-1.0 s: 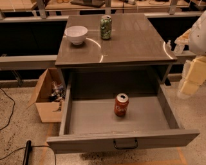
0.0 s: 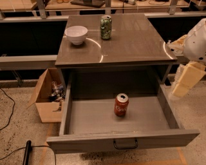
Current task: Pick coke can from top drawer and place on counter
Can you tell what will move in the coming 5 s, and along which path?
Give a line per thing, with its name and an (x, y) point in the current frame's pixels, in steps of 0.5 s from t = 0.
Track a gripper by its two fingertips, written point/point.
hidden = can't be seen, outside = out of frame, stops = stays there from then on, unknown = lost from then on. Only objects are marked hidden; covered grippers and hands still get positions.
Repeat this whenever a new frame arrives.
red coke can: (121, 105) (121, 105) (121, 105) (121, 105) (121, 105) (121, 105) (121, 105) (121, 105) (121, 105) (127, 95) (134, 78)
robot gripper: (173, 98)/(169, 45) (154, 106)/(155, 61) (140, 113)/(143, 71) (132, 118)/(136, 79) (131, 119)/(136, 82) (130, 120)/(136, 85) (126, 119)/(131, 89) (121, 116)/(126, 93) (118, 112)/(123, 97) (124, 102)/(129, 88) (130, 85)/(136, 71)

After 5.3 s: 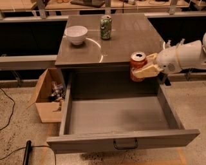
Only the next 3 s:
red coke can: (138, 66) (138, 52) (136, 46) (132, 44) (129, 42) stops
robot gripper: (134, 73)/(141, 60) (135, 59)/(141, 44) (132, 52)/(139, 39) (127, 50)/(134, 38) (124, 48)/(131, 37) (125, 50)/(134, 38) (127, 59)/(142, 40)

